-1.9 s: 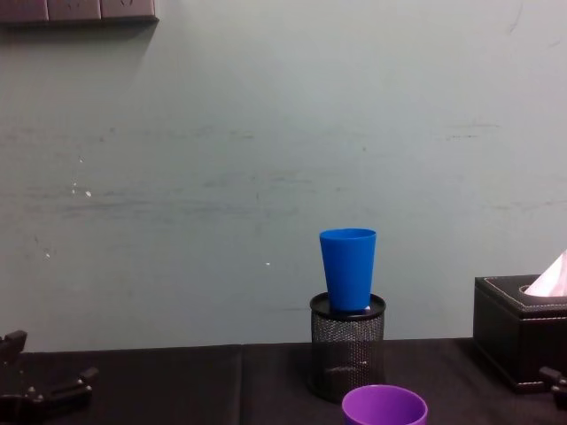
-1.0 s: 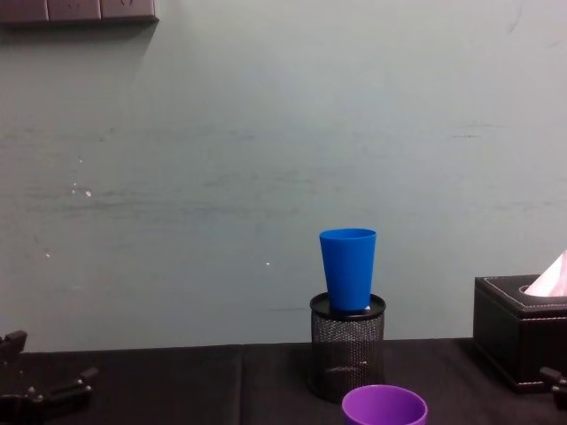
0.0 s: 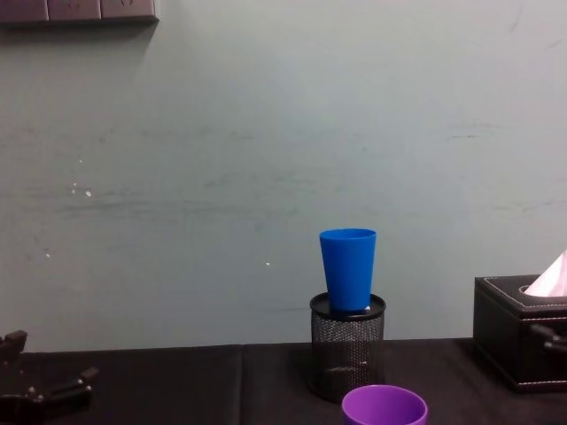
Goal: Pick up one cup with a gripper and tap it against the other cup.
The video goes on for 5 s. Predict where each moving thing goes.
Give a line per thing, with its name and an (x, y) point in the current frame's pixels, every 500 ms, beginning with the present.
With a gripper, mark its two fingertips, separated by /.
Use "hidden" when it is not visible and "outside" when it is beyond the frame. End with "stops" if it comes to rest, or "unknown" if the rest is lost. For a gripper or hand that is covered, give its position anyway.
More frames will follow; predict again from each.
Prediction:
purple plastic cup: (384, 414) (384, 414) (384, 414) (384, 414) (384, 414) (384, 414) (384, 414) (384, 414) (384, 414) (384, 414) (382, 402)
robot's right gripper: (535, 333)/outside (503, 364)/(555, 328) outside/(472, 394) outside/(433, 409) outside/(412, 401) outside/(389, 402) outside/(383, 398) outside/(384, 398) outside/(379, 402) outside/(378, 403) (343, 423)/(374, 393)

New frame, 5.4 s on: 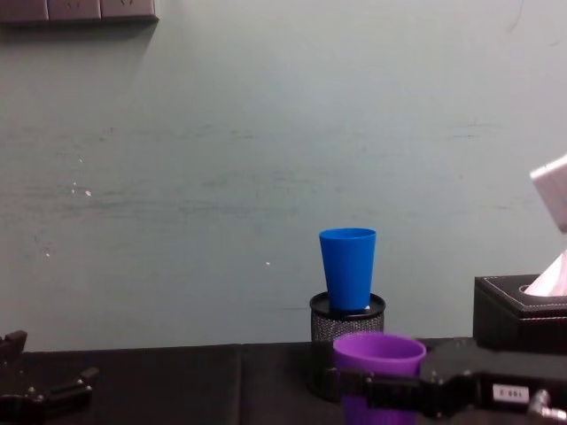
purple plastic cup: (379, 390) (377, 337) (375, 311) (375, 303) (375, 300) stops
robot's right gripper: (342, 382)/(371, 354) (337, 312)/(367, 290) (340, 286)/(370, 267) (337, 279)/(367, 261) stops

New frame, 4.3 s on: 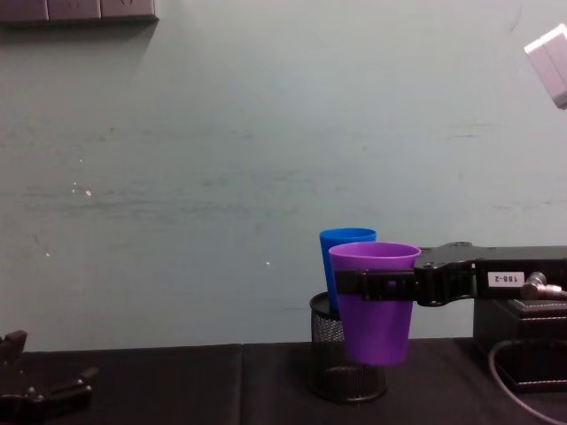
purple plastic cup: (375, 301) (372, 300) (370, 300) (366, 298) (359, 291) (353, 283) (355, 275) (357, 269) stops
robot's right gripper: (338, 281)/(368, 262) (338, 281)/(368, 262) (338, 281)/(368, 263) (329, 275)/(359, 259) (323, 272)/(352, 258) (321, 268)/(349, 255) (326, 259)/(354, 246) (329, 251)/(357, 240) stops

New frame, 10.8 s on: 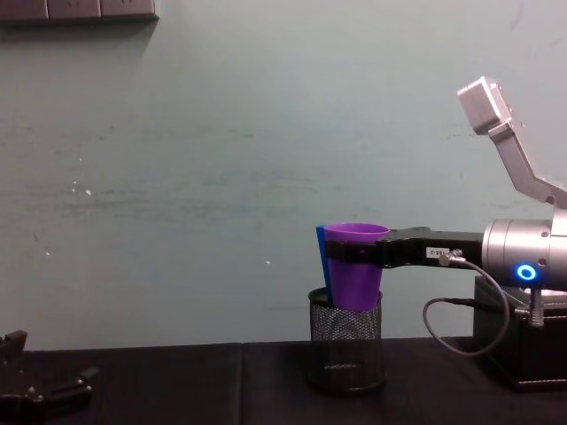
purple plastic cup: (355, 266) (354, 274) (354, 283) (353, 292) (351, 337) (353, 367) (374, 398) (379, 408) (382, 412) stops
robot's right gripper: (327, 248)/(356, 238) (318, 244)/(346, 233) (315, 254)/(343, 240) (319, 277)/(347, 259) (315, 321)/(343, 297) (316, 353)/(344, 326) (338, 397)/(365, 364) (343, 423)/(371, 390) outside/(374, 396) outside/(373, 400) outside/(380, 394)

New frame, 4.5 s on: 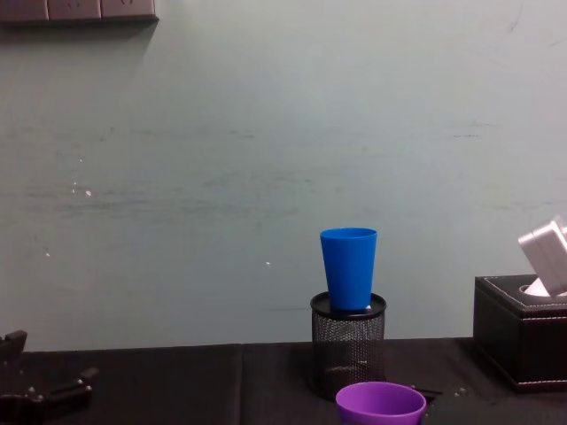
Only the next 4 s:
robot's right gripper: outside/(373, 400) outside/(380, 394) (340, 412)/(379, 367) (374, 320)/(427, 290) (439, 315)/(504, 297) (445, 317)/(510, 299) stops

